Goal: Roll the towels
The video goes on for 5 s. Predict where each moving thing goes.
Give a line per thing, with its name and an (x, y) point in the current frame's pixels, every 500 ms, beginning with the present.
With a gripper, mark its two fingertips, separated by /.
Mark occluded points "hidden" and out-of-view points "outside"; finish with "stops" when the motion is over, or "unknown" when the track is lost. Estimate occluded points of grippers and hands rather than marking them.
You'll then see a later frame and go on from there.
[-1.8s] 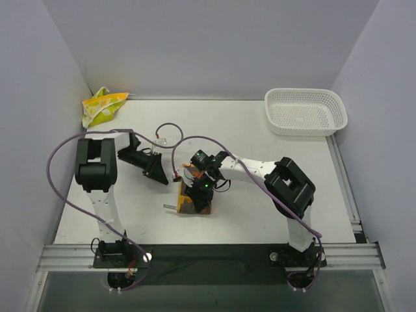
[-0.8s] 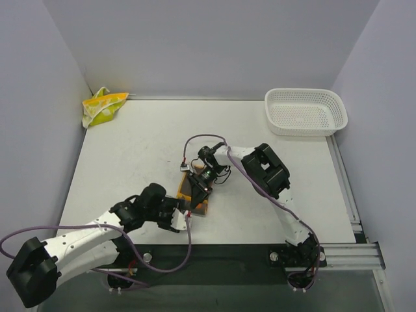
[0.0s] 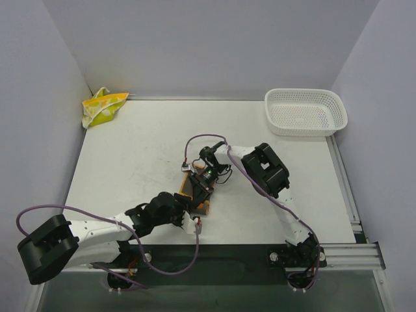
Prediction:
grey and orange towel: (198, 190) (198, 190) (196, 189) (192, 192) (191, 193) (188, 195) (188, 198) (187, 199) stops
robot's left gripper: (191, 198)/(189, 211) (193, 209)/(191, 214) (193, 202)/(193, 204) (189, 206)/(190, 206) (187, 207)/(188, 207) (182, 204)/(183, 204) (146, 164)/(150, 168) (160, 193)/(161, 212) (181, 199)/(177, 218) (181, 208)/(180, 211) (178, 210)/(178, 213)
robot's right gripper: (194, 208)/(195, 208) (203, 182)/(208, 182) (235, 168)/(241, 164) (217, 203)/(222, 186) (195, 215)/(196, 196) (193, 209)/(194, 204) (194, 215)/(194, 212) (191, 214)/(192, 213) (191, 213)/(193, 213) (189, 212)/(194, 212) (188, 207)/(194, 208)

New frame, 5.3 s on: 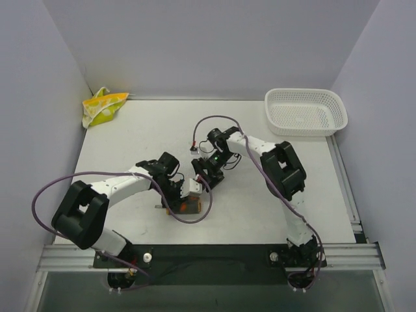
robot's left gripper: (179, 207)/(179, 209) (176, 201)/(177, 202) (176, 200)/(176, 200) (176, 199)/(176, 199) (172, 190)/(172, 191) (146, 170)/(148, 176) (176, 195)/(173, 211) (183, 199)/(183, 202) (184, 196)/(184, 198) (184, 202)/(184, 203) (183, 201)/(183, 201)
robot's right gripper: (198, 193)/(207, 191) (217, 178)/(223, 174) (192, 206)/(196, 183) (187, 206)/(186, 191) (185, 203)/(185, 199) (185, 204)/(186, 202) (187, 209)/(188, 208) (197, 203)/(202, 200) (227, 189)/(231, 184) (208, 224)/(208, 209) (191, 213)/(192, 195)

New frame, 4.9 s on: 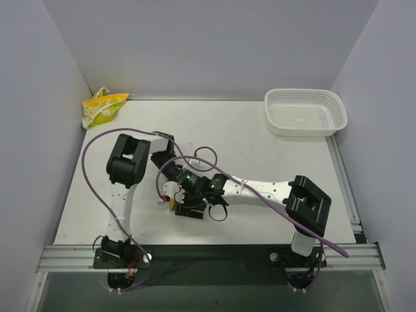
grey and orange towel: (187, 203) (187, 203) (187, 201) (222, 159) (280, 99) (282, 114) (278, 114) stops
yellow-green crocodile towel: (103, 107) (103, 107) (103, 107) (103, 107) (103, 107) (103, 107) (103, 107) (103, 107) (103, 107) (102, 107) (127, 127)
robot's left gripper: (183, 201)/(183, 202) (183, 201)/(183, 201) (179, 192)/(179, 192) (162, 150)/(165, 161) (165, 157)/(170, 164) (165, 164)/(171, 170) (161, 163)/(168, 168) (138, 148)/(150, 151) (103, 112)/(120, 119) (98, 109)/(113, 118) (116, 120)/(116, 120)
robot's right gripper: (192, 213)/(193, 196) (189, 208)/(189, 194) (190, 203)/(190, 196) (216, 166)/(220, 163) (281, 102)/(287, 102) (280, 117)/(286, 118) (277, 119)/(282, 121) (271, 118)/(286, 123) (277, 102)/(298, 105) (254, 115)/(275, 110) (256, 122)/(276, 118)

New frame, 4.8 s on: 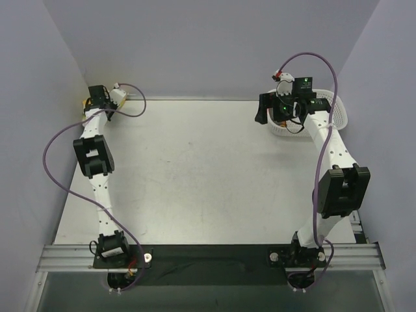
yellow-green crocodile towel: (102, 107) (176, 170) (202, 189) (209, 194) (209, 194) (209, 194) (208, 192) (209, 186) (209, 188) (209, 189) (207, 184)
robot's left gripper: (108, 114)/(108, 114) (179, 162)/(185, 179) (169, 169)/(175, 179) (175, 165)/(178, 167) (171, 167)/(176, 168) (176, 176)/(179, 176) (180, 177)/(180, 177) (163, 180)/(163, 180) (149, 175)/(155, 175) (154, 152)/(161, 155) (158, 156)/(161, 158)
robot's right gripper: (255, 119)/(276, 115) (255, 145)/(273, 144) (252, 178)/(264, 175) (228, 179)/(239, 170) (215, 187)/(224, 177) (216, 188)/(217, 187) (216, 183)/(217, 182) (248, 169)/(250, 168) (261, 178)/(263, 177) (262, 169)/(269, 168) (260, 168)/(264, 168)

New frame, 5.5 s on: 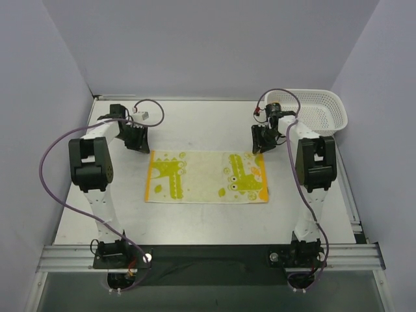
yellow-green crocodile towel: (206, 177) (206, 177) (206, 178) (205, 178) (200, 179) (201, 179) (202, 180) (200, 181) (196, 181) (191, 180) (191, 180)
robot's left gripper: (144, 151)/(150, 151) (148, 169)/(151, 171) (157, 191)/(158, 191) (151, 193)/(151, 193) (143, 193)/(145, 194) (143, 200)/(143, 200) (148, 201)/(148, 201) (141, 206)/(141, 206) (135, 204)/(135, 204) (134, 176)/(145, 184) (127, 144)/(142, 150)
robot's right gripper: (254, 152)/(261, 152) (259, 171)/(262, 170) (261, 195)/(263, 194) (263, 199)/(265, 198) (257, 200)/(259, 199) (256, 200)/(258, 199) (256, 200)/(258, 199) (256, 200)/(258, 198) (255, 198)/(258, 197) (255, 175)/(261, 173) (251, 153)/(258, 152)

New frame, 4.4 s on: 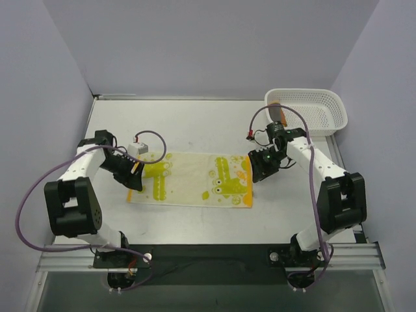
yellow-green crocodile towel: (191, 180) (191, 180) (190, 181) (189, 181) (194, 178) (196, 177) (196, 177) (196, 177) (200, 174) (203, 171) (202, 178)
robot's left gripper: (133, 183)/(142, 189) (130, 148)/(143, 154) (127, 147)/(139, 151) (128, 151)/(140, 154) (135, 149)/(142, 152) (146, 148)/(149, 149) (146, 148)/(149, 149) (143, 149)/(146, 150) (145, 149)/(145, 149) (143, 150)/(143, 150) (143, 179)/(143, 179)
robot's right gripper: (254, 181)/(260, 179) (252, 155)/(259, 153) (245, 154)/(251, 154) (243, 159)/(245, 158) (249, 154)/(250, 154) (249, 152)/(251, 152) (250, 152)/(251, 152) (250, 152)/(252, 152) (253, 144)/(255, 144) (258, 143)/(260, 143) (260, 171)/(261, 170)

